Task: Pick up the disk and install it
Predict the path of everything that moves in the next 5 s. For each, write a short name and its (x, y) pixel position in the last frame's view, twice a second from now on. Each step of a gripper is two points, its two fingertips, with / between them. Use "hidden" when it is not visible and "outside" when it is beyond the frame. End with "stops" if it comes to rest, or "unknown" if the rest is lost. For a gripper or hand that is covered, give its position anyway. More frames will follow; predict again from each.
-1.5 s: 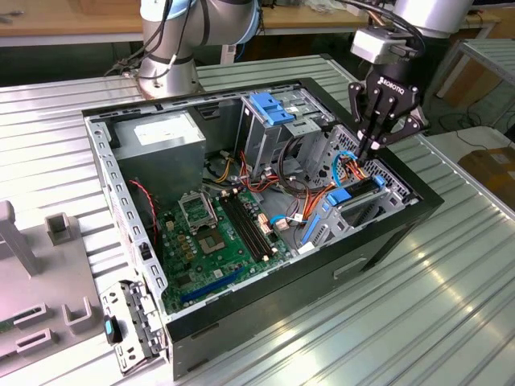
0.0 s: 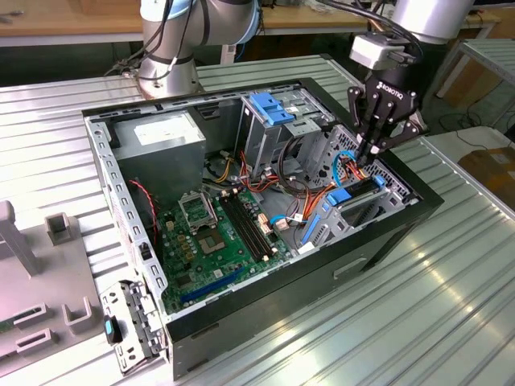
gripper: (364, 158)/(367, 160) (365, 164)/(367, 167) (365, 171)/(368, 174) (363, 173)/(366, 176) (363, 174)/(366, 176) (364, 174)/(367, 177) (364, 176)/(366, 179) (362, 176)/(365, 179) (362, 177)/(364, 180) (360, 180)/(362, 183) (357, 179)/(363, 185)

